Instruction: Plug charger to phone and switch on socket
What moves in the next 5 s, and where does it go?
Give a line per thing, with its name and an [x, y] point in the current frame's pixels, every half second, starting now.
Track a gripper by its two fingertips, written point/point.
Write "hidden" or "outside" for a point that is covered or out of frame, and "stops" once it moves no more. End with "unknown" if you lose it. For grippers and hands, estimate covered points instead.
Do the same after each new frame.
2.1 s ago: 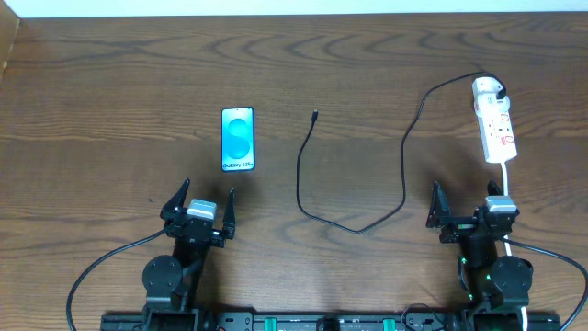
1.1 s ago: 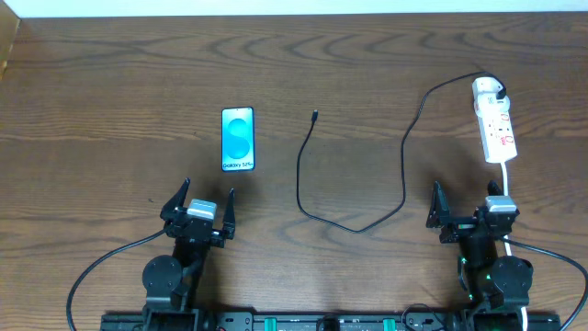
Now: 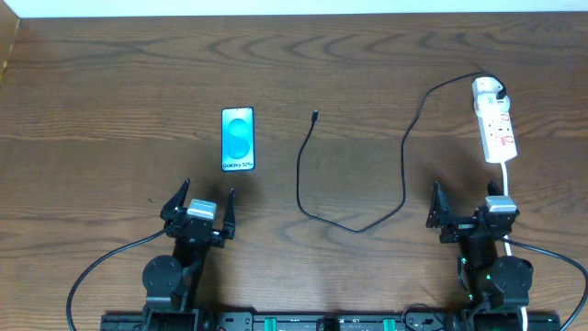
robot's left gripper: [191, 181]/[231, 192] [191, 181]/[231, 192] [191, 181]/[231, 192] [191, 181]/[231, 192] [191, 180]/[231, 192] [197, 153]/[237, 169] [202, 123]/[240, 137] [205, 101]/[242, 112] [210, 94]/[247, 105] [213, 96]/[248, 105] [212, 100]/[247, 107]

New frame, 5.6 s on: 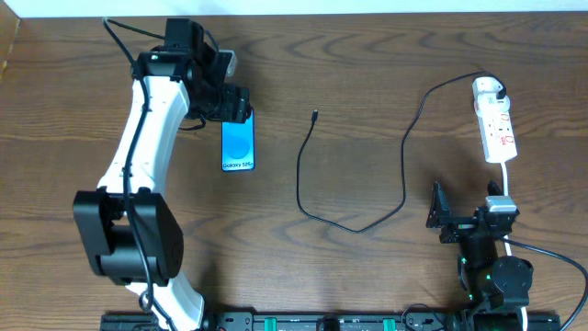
robot's left gripper: [216, 106]/[249, 111] [216, 105]/[250, 110] [215, 105]/[248, 111] [216, 116]/[249, 120] [213, 115]/[245, 118] [214, 121]/[246, 124] [214, 120]/[247, 122] [217, 125]/[248, 127] [218, 128]/[249, 129] [218, 128]/[249, 129] [224, 126]/[255, 128]

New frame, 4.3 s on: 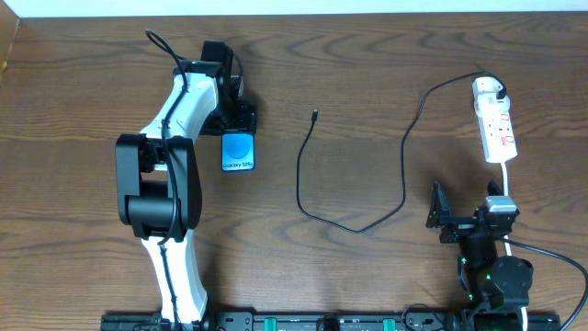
robot's left gripper: [218, 128]/[249, 129] [220, 126]/[251, 127] [222, 128]/[254, 128] [221, 127]/[253, 127] [221, 129]/[253, 130] [221, 131]/[252, 131] [219, 131]/[251, 131] [218, 133]/[250, 136] [217, 133]/[249, 137] [217, 136]/[247, 144] [217, 136]/[248, 149]

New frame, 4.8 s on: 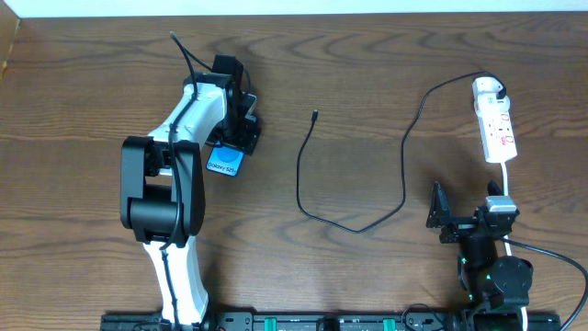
robot's left gripper: [216, 137]/[246, 149] [217, 130]/[249, 143] [209, 129]/[241, 141] [208, 129]/[241, 143] [209, 136]/[243, 144] [209, 146]/[243, 136] [209, 147]/[244, 141] [209, 143]/[244, 146] stops

